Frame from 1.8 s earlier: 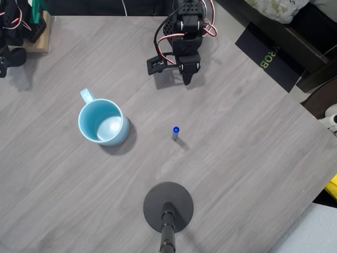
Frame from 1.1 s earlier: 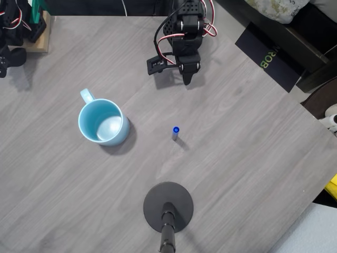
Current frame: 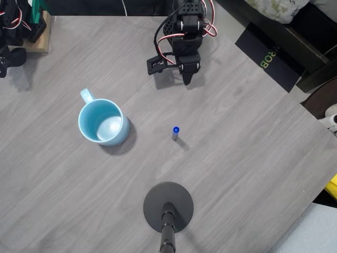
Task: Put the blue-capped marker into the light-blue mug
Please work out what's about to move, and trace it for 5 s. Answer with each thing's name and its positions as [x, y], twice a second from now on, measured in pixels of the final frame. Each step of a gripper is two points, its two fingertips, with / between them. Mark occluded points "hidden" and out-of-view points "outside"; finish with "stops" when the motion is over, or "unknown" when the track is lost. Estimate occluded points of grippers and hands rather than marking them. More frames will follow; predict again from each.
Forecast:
black robot gripper: [186, 83]/[187, 84] [186, 83]/[187, 84] [186, 83]/[187, 84] [186, 83]/[187, 84] [187, 83]/[188, 84] [192, 83]/[193, 84] [176, 88]/[179, 88] [162, 90]/[177, 94] [157, 109]/[178, 115] [161, 120]/[182, 124] [167, 127]/[187, 130]

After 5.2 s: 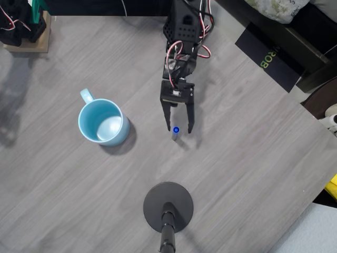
blue-capped marker: [175, 134] [172, 133] [169, 131] [145, 124] [120, 116] [104, 126] [108, 125] stops
black robot gripper: [169, 130]/[189, 133] [168, 140]/[175, 140] [165, 139]/[172, 140] [133, 121]/[140, 124] [102, 103]/[109, 109] [113, 93]/[116, 95] [166, 96]/[167, 96] [175, 91]/[176, 92] [184, 86]/[185, 87] [190, 83]/[191, 84] [190, 83]/[191, 84]

